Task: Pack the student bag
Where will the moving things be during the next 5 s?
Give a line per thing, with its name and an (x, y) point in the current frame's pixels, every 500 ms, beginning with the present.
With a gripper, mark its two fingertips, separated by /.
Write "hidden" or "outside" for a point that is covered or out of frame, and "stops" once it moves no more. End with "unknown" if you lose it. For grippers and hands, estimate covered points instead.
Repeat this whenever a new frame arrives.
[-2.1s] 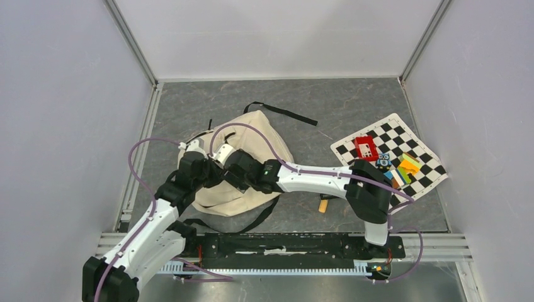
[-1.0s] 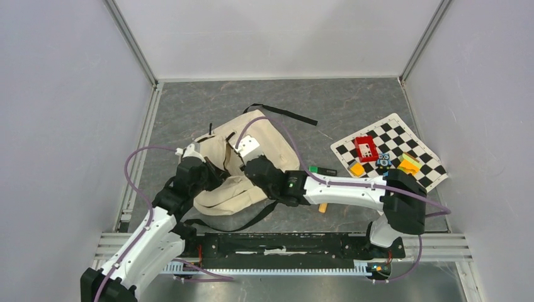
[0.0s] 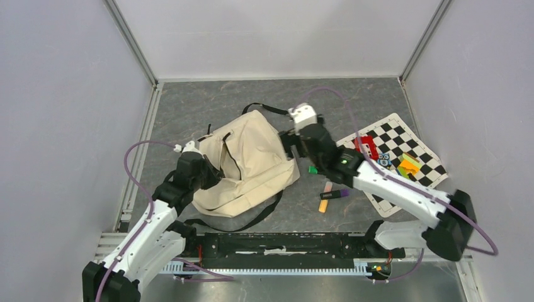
beige backpack: (244, 164) (240, 166) (225, 171) (221, 173) (222, 173) (231, 173) (238, 174) stops
black highlighter with green cap: (323, 171) (323, 171) (323, 171) (323, 171) (323, 170) (319, 159) (284, 155) (238, 169) (223, 171) (227, 173) (231, 175)
robot's left gripper: (222, 174)/(222, 174) (215, 171)/(215, 171) (193, 168)/(193, 168) (194, 168)/(194, 168) (214, 170)/(214, 170) (240, 168)/(240, 168) (228, 175)/(228, 175) (224, 178)/(224, 178) stops
robot's right gripper: (285, 143)/(309, 132) (324, 173)/(344, 164) (317, 177)/(335, 165) (317, 173)/(329, 165) (318, 170)/(323, 168) (319, 156)/(324, 153) (281, 153)/(285, 150) (230, 170)/(234, 166) (217, 170)/(221, 166) (228, 167)/(233, 163) (233, 173)/(237, 166)

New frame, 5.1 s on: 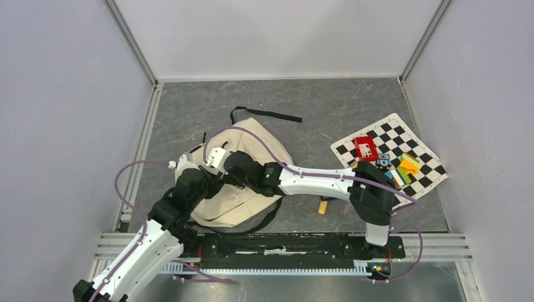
black highlighter with green cap: (231, 176) (231, 175) (232, 174) (234, 168) (234, 167) (232, 166) stops
black highlighter with purple cap: (335, 194) (335, 194) (335, 194) (335, 194) (335, 194) (335, 194) (335, 194) (334, 192) (333, 192) (336, 193) (316, 178)
robot's right gripper: (234, 175)/(239, 165) (234, 173)/(245, 157) (232, 177)/(243, 158) (238, 165)/(253, 149) (252, 146)/(271, 129) (322, 163)/(345, 162) (332, 186)/(353, 195) (327, 183)/(342, 193) (326, 183)/(338, 188) (332, 184)/(335, 185) (334, 173)/(337, 173)

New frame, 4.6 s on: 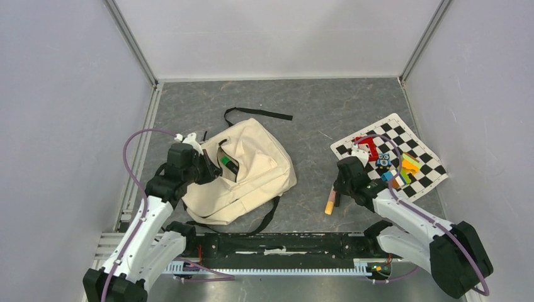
black highlighter with purple cap: (339, 193) (308, 173) (267, 158) (230, 159) (221, 163) (223, 165) stops
robot's right gripper: (335, 184)/(339, 185) (323, 167)/(327, 166) (252, 147)/(255, 145) (217, 153)/(220, 150) (215, 160)/(218, 158) (216, 160)/(229, 151) (219, 161)/(225, 156) (221, 164)/(225, 160) (248, 157)/(261, 146) (319, 186)/(337, 179) (326, 198)/(340, 194)

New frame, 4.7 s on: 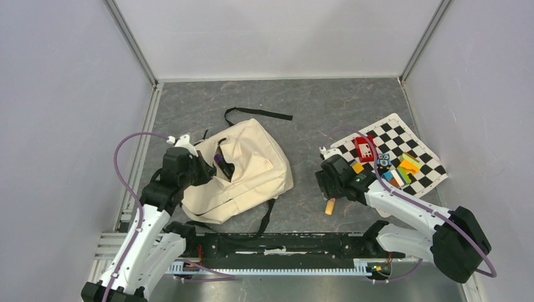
orange highlighter: (332, 199) (329, 196) (325, 192) (322, 188) (264, 163) (228, 168) (221, 170) (224, 171) (227, 171) (229, 171) hidden
robot's right gripper: (324, 193)/(341, 187) (325, 199)/(338, 195) (323, 196)/(329, 194) (322, 184)/(323, 184) (261, 154)/(261, 154) (219, 160)/(219, 160) (217, 161)/(217, 161) (224, 168)/(224, 168) (223, 171)/(224, 171) (235, 163)/(236, 162) (235, 161)/(243, 156)

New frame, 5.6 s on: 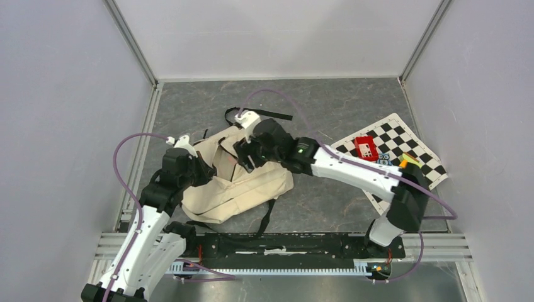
small yellow-orange eraser: hidden hidden hidden (357, 169) (355, 169) hidden (259, 164) (224, 174) (217, 169) hidden hidden
robot's right gripper: (240, 160)/(253, 148) (324, 161)/(345, 155) (344, 166)/(366, 165) (343, 167)/(360, 166) (346, 170)/(356, 170) (340, 168)/(349, 166) (264, 161)/(272, 155) (226, 178)/(233, 172) (217, 170)/(225, 165) (231, 169)/(240, 163) (231, 161)/(246, 149)

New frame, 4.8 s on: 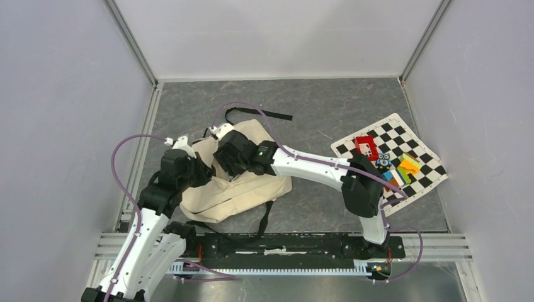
robot's left gripper: (213, 171)/(213, 171) (212, 171)/(212, 171) (212, 171)/(212, 171) (213, 171)/(213, 171) (218, 171)/(219, 171) (208, 163)/(224, 158) (208, 148)/(221, 142) (216, 154)/(222, 151) (219, 154)/(220, 154) (208, 150)/(219, 144) (215, 150)/(222, 146)
robot's right gripper: (228, 169)/(241, 159) (237, 157)/(249, 146) (236, 162)/(243, 156) (231, 158)/(231, 158) (227, 169)/(231, 166) (239, 136)/(252, 126) (219, 136)/(228, 123) (220, 149)/(224, 138) (224, 147)/(224, 147) (225, 143)/(225, 143) (225, 141)/(232, 133)

